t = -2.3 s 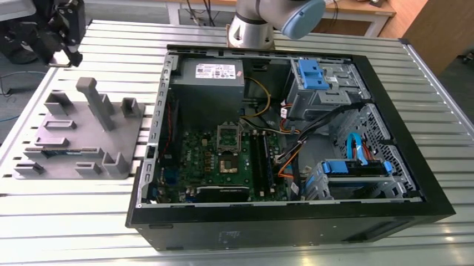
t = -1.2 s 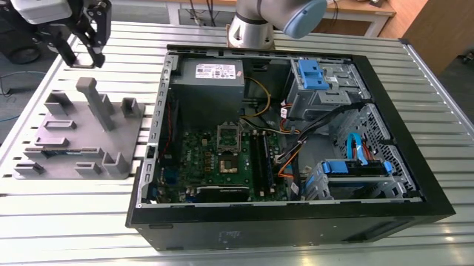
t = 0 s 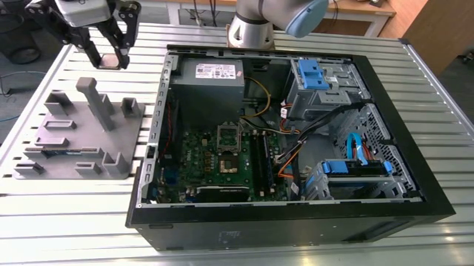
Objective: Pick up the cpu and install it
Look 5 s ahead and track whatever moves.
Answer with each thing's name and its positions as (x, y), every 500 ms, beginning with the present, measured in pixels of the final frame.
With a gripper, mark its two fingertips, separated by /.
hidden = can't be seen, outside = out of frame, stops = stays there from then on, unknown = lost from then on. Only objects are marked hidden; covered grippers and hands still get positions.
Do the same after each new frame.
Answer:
square silver CPU chip: (110, 61) (117, 62) (126, 62) (135, 63) (145, 63) (156, 64) (167, 64) (178, 65) (186, 65) (193, 66) (201, 66)
gripper: (126, 78)/(102, 78) (134, 78)/(111, 78) (143, 78)/(120, 78) (152, 78)/(129, 78) (162, 78)/(139, 78) (172, 78)/(149, 78) (182, 78)/(159, 78) (192, 78)/(169, 78) (200, 78)/(178, 78) (208, 78)/(186, 78) (216, 78)/(193, 78)

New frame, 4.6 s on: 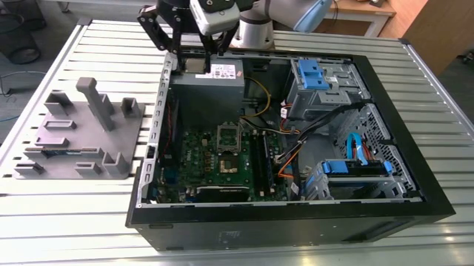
square silver CPU chip: (195, 66) (203, 66) (212, 66) (217, 67) (221, 68) (221, 69) (221, 71) (221, 73) (221, 76) (222, 79) (222, 82)
gripper: (209, 78)/(187, 78) (217, 78)/(195, 78) (226, 78)/(204, 78) (233, 78)/(210, 78) (234, 78)/(212, 78) (234, 78)/(212, 79) (234, 80)/(212, 80) (234, 83)/(212, 83) (234, 86)/(212, 86) (235, 89)/(213, 90) (235, 92)/(213, 92)

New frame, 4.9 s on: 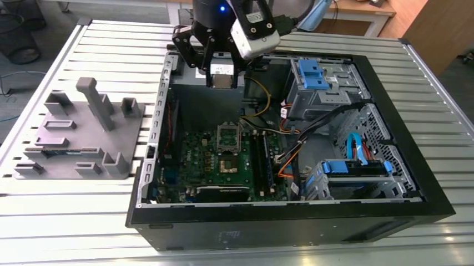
square silver CPU chip: (222, 81) (223, 83) (224, 85) (225, 87) (226, 89) (227, 91) (228, 95) (228, 99) (229, 103) (229, 107) (229, 110)
gripper: (235, 91)/(213, 92) (236, 93)/(214, 93) (236, 94)/(214, 95) (237, 96)/(216, 97) (239, 98)/(217, 99) (240, 101)/(218, 102) (241, 105)/(220, 105) (242, 109)/(221, 109) (243, 114)/(221, 114) (244, 118)/(222, 119) (244, 120)/(222, 120)

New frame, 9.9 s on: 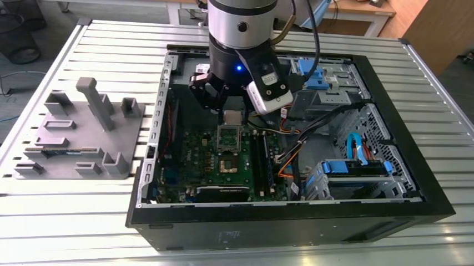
square silver CPU chip: (233, 117) (233, 118) (233, 119) (233, 120) (233, 122) (232, 124) (232, 125) (232, 127) stops
gripper: (248, 128)/(227, 128) (248, 128)/(227, 129) (248, 129)/(227, 129) (248, 131)/(227, 131) (247, 133)/(227, 133) (247, 135)/(227, 135) (247, 136)/(227, 137) stops

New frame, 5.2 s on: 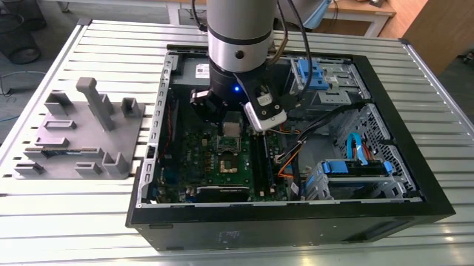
square silver CPU chip: (232, 130) (231, 132) (231, 135) (231, 137) (231, 137) (231, 137) (231, 139) (230, 140) (230, 142) stops
gripper: (247, 141)/(227, 142) (247, 144)/(227, 144) (247, 147)/(227, 147) (246, 148)/(227, 148) (246, 149)/(227, 149) (246, 149)/(227, 150) (246, 150)/(227, 151) (246, 152)/(227, 153) (246, 154)/(227, 154) stops

